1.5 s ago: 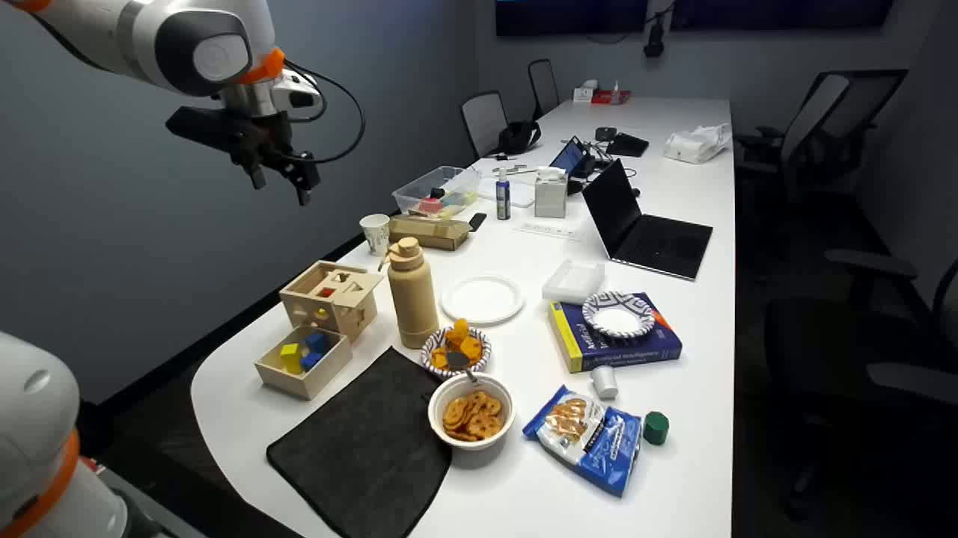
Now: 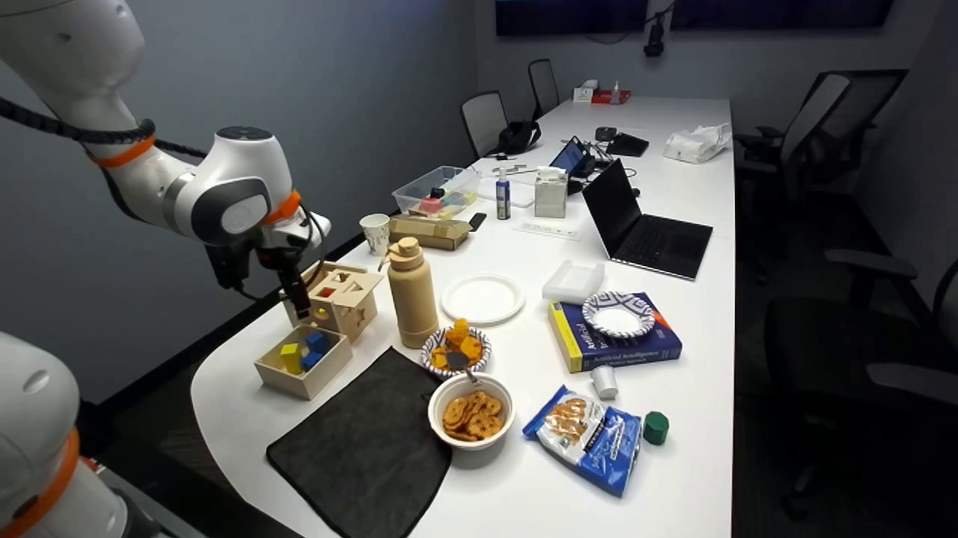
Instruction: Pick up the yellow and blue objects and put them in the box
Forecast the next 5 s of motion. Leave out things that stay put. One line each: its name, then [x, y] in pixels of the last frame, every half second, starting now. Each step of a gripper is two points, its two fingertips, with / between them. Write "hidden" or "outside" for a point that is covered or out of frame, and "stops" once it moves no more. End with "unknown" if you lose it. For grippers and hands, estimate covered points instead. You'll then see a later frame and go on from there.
yellow block: [292, 359] [292, 359] [292, 359] [292, 359] [292, 359] [293, 359] [293, 353] [296, 327] [310, 288] [314, 262] [331, 262]
gripper: [304, 316]/[289, 290] [281, 336]/[275, 306] [288, 350]/[288, 318] [284, 361]/[288, 328] [286, 362]/[290, 336] [287, 360]/[290, 347] [285, 357]/[287, 345] [295, 329]/[292, 320] [310, 270]/[301, 267] [311, 246]/[300, 245] [336, 255]/[325, 254]

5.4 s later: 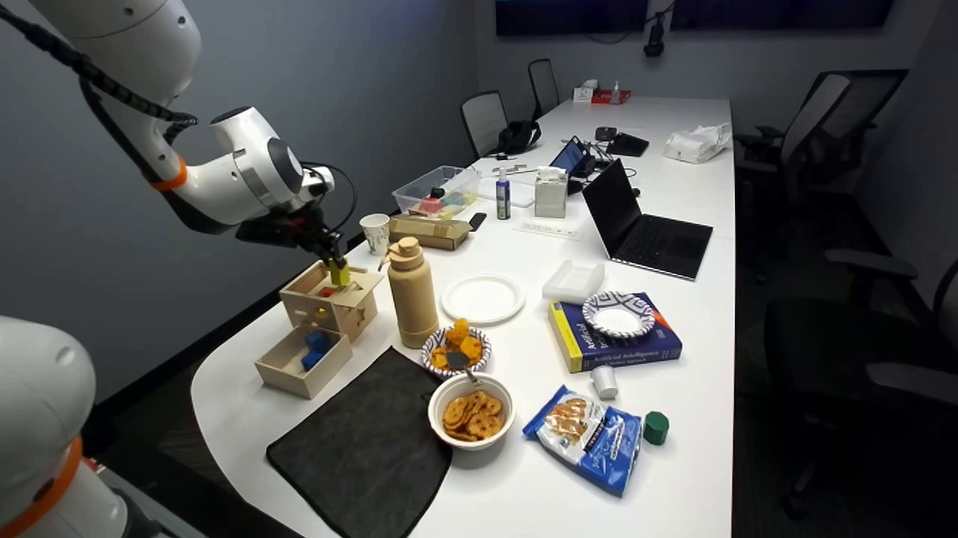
yellow block: [340, 273] [325, 277] [326, 279] [326, 281] stops
gripper: [343, 266]/[332, 264] [328, 270]/[317, 267] [330, 273]/[319, 270] [329, 278]/[318, 274] [327, 281]/[316, 278] [323, 281]/[312, 277] [322, 284]/[311, 280] [322, 283]/[311, 279] [324, 279]/[313, 276] [325, 282]/[314, 278] [331, 284]/[320, 280]

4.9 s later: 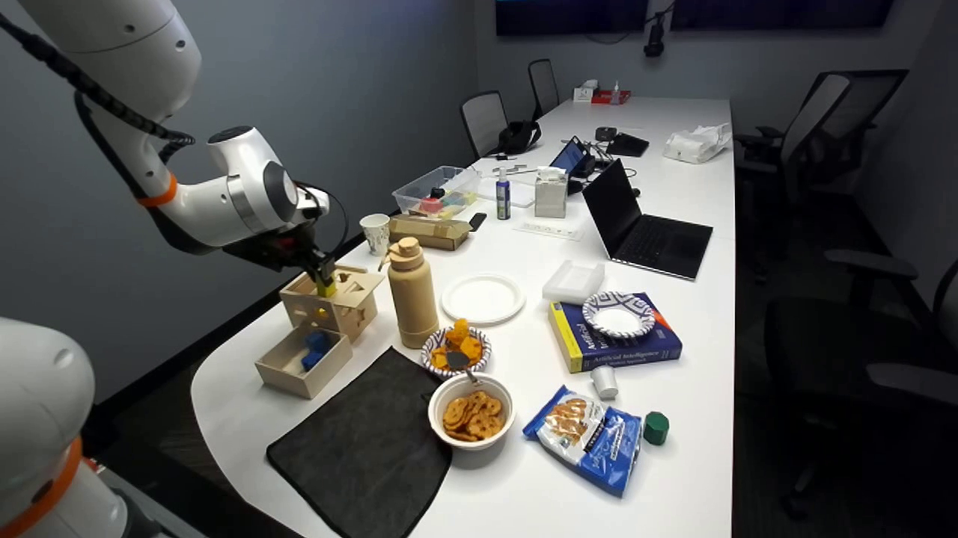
gripper: [329, 283]/[318, 279] [331, 286]/[320, 282] [330, 285]/[306, 277] [316, 282]/[288, 270] [310, 306]/[287, 290] [317, 332]/[295, 313] [316, 343]/[295, 323] [320, 345]/[300, 326] [324, 348]/[304, 329] [326, 350]/[306, 333] [324, 347]/[316, 341]

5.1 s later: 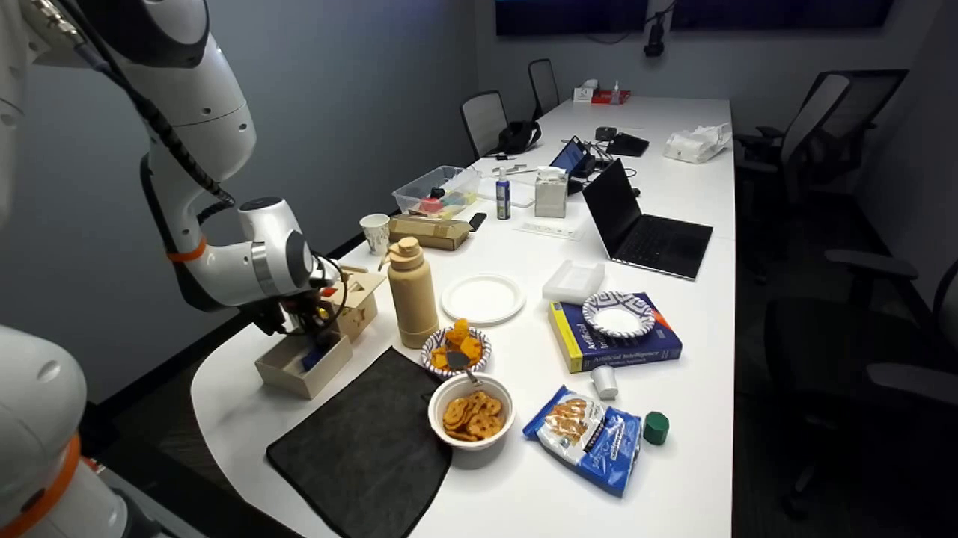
blue rectangular block: [319, 344] [313, 337] [308, 309] [303, 282] [312, 275] [320, 274] [324, 277] stops
gripper: [324, 347]/[316, 341] [319, 338]/[310, 333] [308, 310]/[300, 305] [311, 281]/[301, 277] [323, 271]/[313, 267] [326, 273]/[316, 269] [332, 278]/[321, 275] stops

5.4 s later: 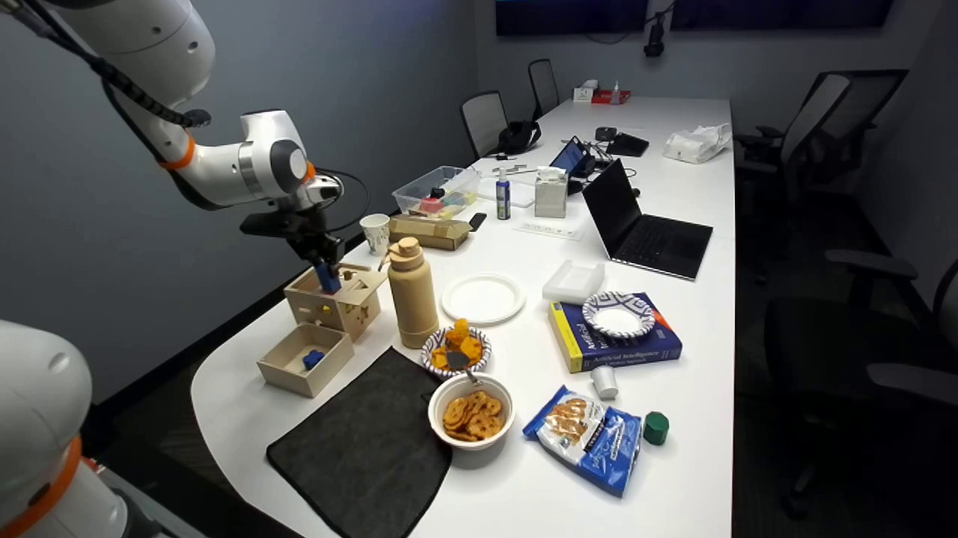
gripper: [336, 276]/[325, 275] [331, 286]/[320, 285] [334, 292]/[315, 288] [336, 282]/[308, 274] [320, 281]/[296, 269] [314, 309]/[289, 295] [314, 338]/[289, 321] [315, 359]/[291, 340] [315, 365]/[292, 345] [316, 366]/[296, 348] [314, 364]/[304, 356]

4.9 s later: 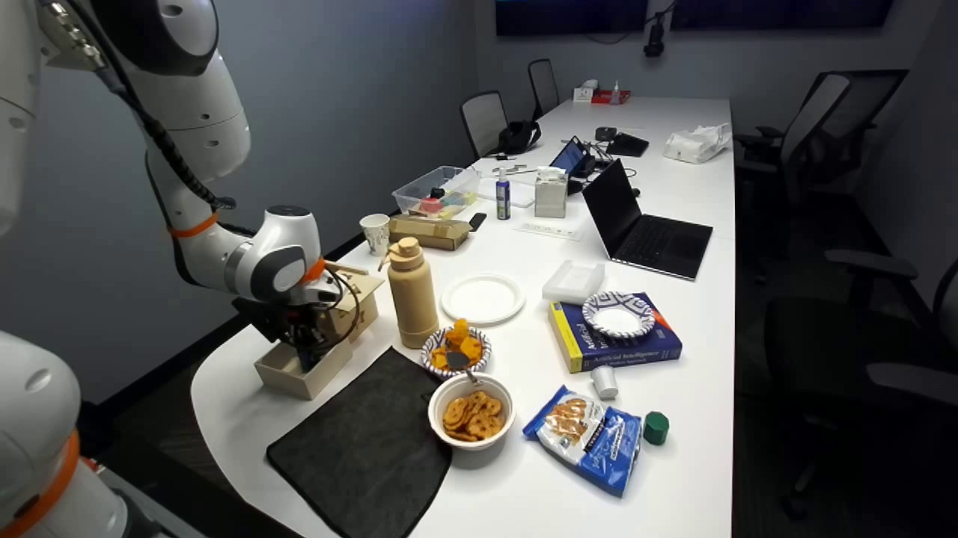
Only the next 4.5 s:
dark blue block: [310, 363] [306, 355] [295, 327] [300, 304] [318, 288] [336, 272] stops
gripper: [314, 364]/[304, 356] [312, 359]/[302, 350] [297, 333]/[287, 326] [304, 291]/[291, 287] [328, 264]/[315, 261] [346, 267]/[334, 264] [349, 272]/[337, 269] [349, 272]/[337, 269] [346, 275]/[334, 273] [344, 279]/[332, 276]

